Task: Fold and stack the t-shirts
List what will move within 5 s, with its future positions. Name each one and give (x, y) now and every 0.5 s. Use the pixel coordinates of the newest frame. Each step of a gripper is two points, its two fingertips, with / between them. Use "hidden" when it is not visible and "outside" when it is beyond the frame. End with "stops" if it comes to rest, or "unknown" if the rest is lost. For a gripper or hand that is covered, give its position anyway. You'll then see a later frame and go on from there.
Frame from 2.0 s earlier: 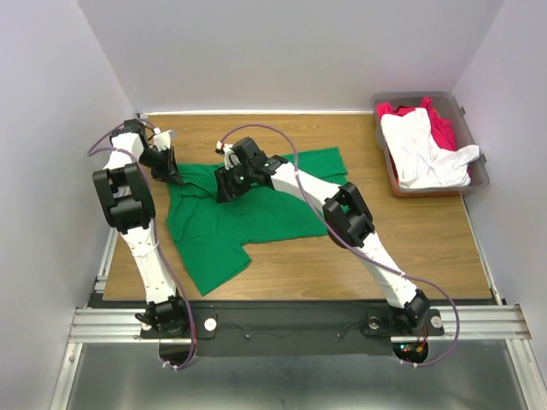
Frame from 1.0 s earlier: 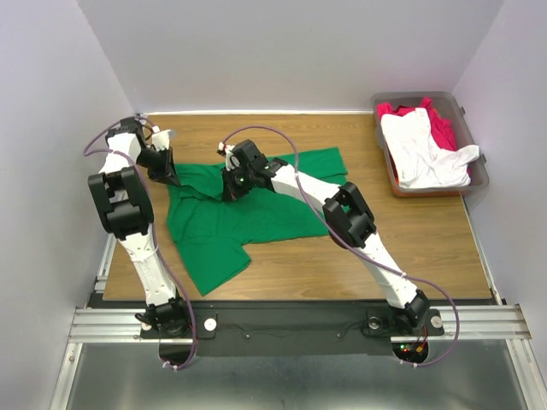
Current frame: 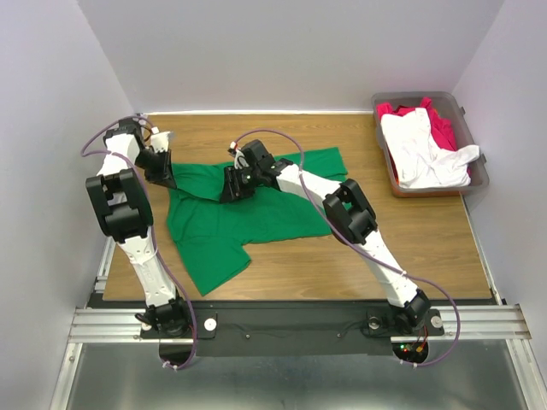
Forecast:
green t-shirt: (254, 212) (254, 212) (254, 212) (254, 212) (254, 212) (254, 213) (254, 214) (254, 204) (254, 188) stops
robot's left gripper: (176, 187)/(176, 187) (176, 187)/(176, 187) (177, 188)/(177, 188) (175, 188)/(175, 188) (172, 204)/(172, 204) (173, 215)/(173, 215) (168, 175)/(174, 176) (183, 181)/(184, 181) (181, 152)/(186, 153) (169, 126)/(176, 130) (176, 211)/(179, 212)
robot's right gripper: (220, 202)/(228, 201) (216, 199)/(223, 199) (217, 200)/(219, 199) (222, 198)/(222, 198) (226, 200)/(226, 200) (229, 210)/(232, 211) (257, 170)/(265, 169) (310, 164)/(318, 164) (312, 147)/(327, 148) (325, 147)/(339, 142) (333, 198)/(343, 194)

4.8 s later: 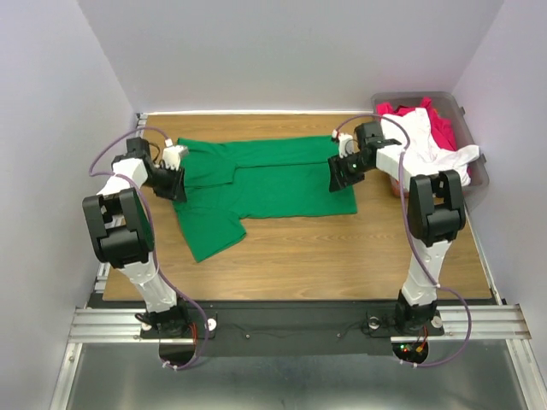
robot's left gripper: (182, 199)/(186, 200) (169, 217)/(173, 218) (173, 204)/(182, 212) (182, 206)/(190, 215) (181, 213)/(187, 221) (179, 222)/(185, 231) (182, 213)/(188, 222) (186, 222)/(190, 228) (186, 235)/(186, 235) (182, 223)/(182, 223) (181, 195)/(181, 195)
robot's right gripper: (330, 191)/(340, 186) (334, 198)/(345, 193) (344, 203)/(353, 191) (346, 214)/(351, 206) (349, 212)/(351, 208) (351, 209)/(351, 209) (351, 209)/(351, 209) (350, 209)/(350, 209) (355, 216)/(355, 216) (358, 209)/(358, 209) (348, 184)/(348, 184)

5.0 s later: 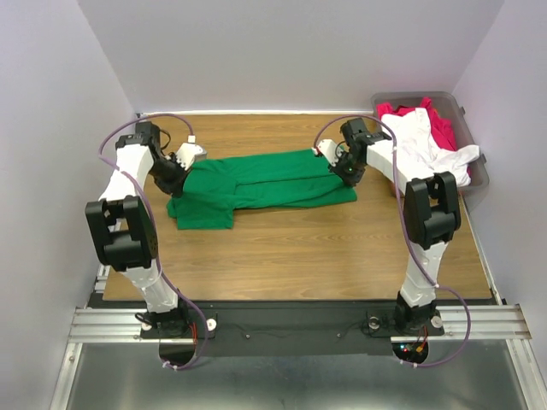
robot's left gripper: (181, 195)/(181, 195) (184, 188)/(184, 188) (170, 179)/(179, 184) (177, 221)/(187, 223) (177, 222)/(188, 223) (192, 222)/(192, 222) (186, 155)/(186, 155) (190, 154)/(190, 154) (189, 155)/(189, 155) stops
robot's right gripper: (348, 184)/(348, 184) (344, 171)/(344, 171) (341, 174)/(349, 164) (347, 182)/(357, 177) (346, 189)/(354, 186) (347, 189)/(354, 186) (352, 184)/(359, 182) (353, 174)/(359, 172) (346, 166)/(354, 160) (344, 171)/(344, 170) (343, 164)/(343, 164)

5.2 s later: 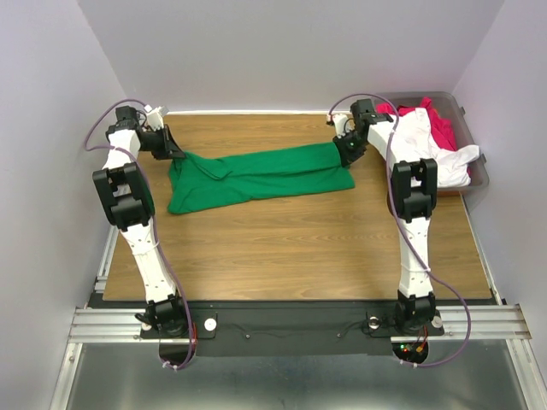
robot's right gripper: (344, 166)/(345, 165) (342, 163)/(350, 161) (303, 161)/(309, 158) (219, 171)/(227, 168) (219, 162)/(225, 164) (216, 179)/(222, 181) (218, 181)/(222, 184) (217, 180)/(222, 183) (216, 177)/(221, 180) (219, 178)/(219, 178) (230, 168)/(230, 168)

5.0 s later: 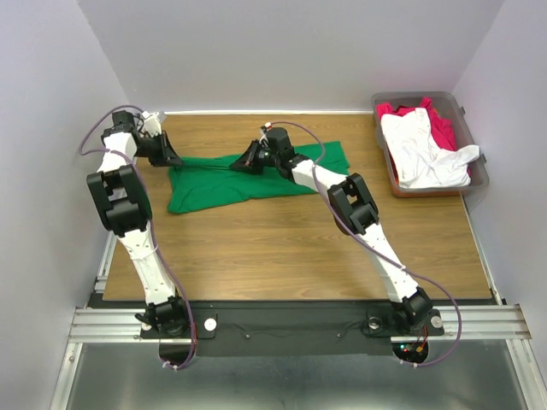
green t-shirt: (257, 176) (257, 176) (257, 176) (257, 176) (257, 183) (256, 198) (252, 210) (253, 224) (259, 227) (258, 226) (259, 214)
robot's left gripper: (183, 164)/(183, 164) (188, 191)/(188, 191) (180, 177)/(184, 177) (201, 170)/(203, 170) (200, 172)/(201, 172) (213, 144)/(218, 144) (205, 149)/(205, 149) (231, 155)/(231, 155) (243, 137)/(248, 138) (243, 190)/(245, 190) (248, 181)/(249, 181)
robot's right gripper: (230, 168)/(230, 168) (233, 178)/(233, 178) (230, 162)/(238, 167) (292, 156)/(297, 158) (312, 183)/(315, 183) (293, 219)/(297, 217) (297, 226)/(299, 226) (275, 258)/(278, 257) (290, 159)/(295, 159) (282, 173)/(286, 173) (280, 159)/(284, 160)

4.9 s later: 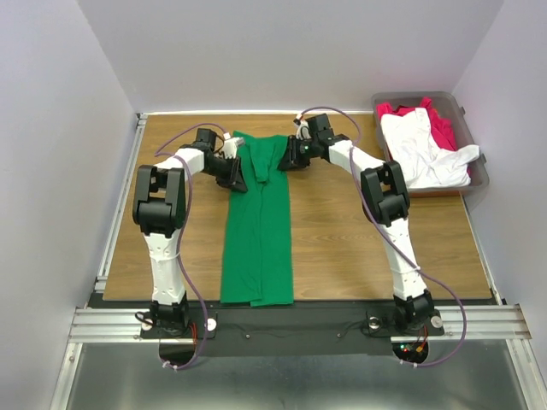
green t-shirt: (259, 220) (262, 189) (262, 189) (262, 189) (262, 189) (262, 189) (262, 189) (264, 189) (268, 195) (268, 184) (268, 175)
robot's left gripper: (246, 190)/(247, 190) (247, 163)/(250, 163) (230, 160)/(237, 163) (217, 215)/(221, 230) (226, 252)/(223, 266) (231, 255)/(228, 267) (232, 259)/(232, 259) (241, 235)/(241, 235) (240, 255)/(240, 255) (242, 216)/(242, 216) (241, 184)/(241, 184)
robot's right gripper: (281, 167)/(284, 167) (283, 142)/(291, 143) (286, 143)/(303, 140) (293, 225)/(298, 210) (291, 260)/(291, 244) (287, 270)/(285, 255) (284, 260)/(284, 259) (292, 247)/(292, 247) (297, 262)/(297, 262) (293, 212)/(293, 212) (292, 184)/(292, 184)

